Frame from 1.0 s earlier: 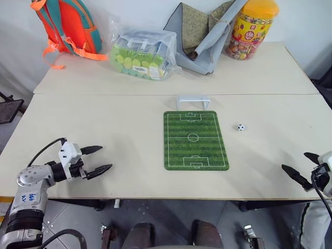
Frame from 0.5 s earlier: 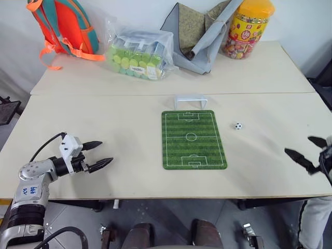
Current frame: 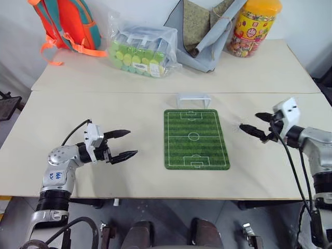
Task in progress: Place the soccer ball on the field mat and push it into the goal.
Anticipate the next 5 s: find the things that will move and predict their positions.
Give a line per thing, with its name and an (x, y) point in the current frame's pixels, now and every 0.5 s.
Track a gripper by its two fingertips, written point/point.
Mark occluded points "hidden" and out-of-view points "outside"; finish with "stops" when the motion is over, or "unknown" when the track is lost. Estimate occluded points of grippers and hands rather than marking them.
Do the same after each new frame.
small black and white soccer ball: (241, 126) (240, 126) (238, 119) (215, 135) (193, 158) (193, 158) (193, 159) (194, 158) (193, 158) (190, 137) (186, 105)
left gripper: (131, 132)/(138, 151) (135, 133)/(142, 153) (136, 136)/(143, 157) (134, 145)/(138, 169) (129, 151)/(133, 175) (129, 149)/(133, 172) (130, 145)/(134, 169) (132, 143)/(136, 167) (133, 144)/(136, 168) (129, 133)/(135, 155) (123, 116)/(133, 134)
right gripper: (255, 115)/(239, 126) (241, 120)/(229, 130) (233, 115)/(229, 121) (210, 132)/(209, 139) (188, 154)/(189, 162) (187, 154)/(188, 165) (186, 154)/(186, 166) (190, 151)/(191, 156) (188, 162)/(189, 165) (200, 150)/(201, 152) (224, 129)/(224, 131)

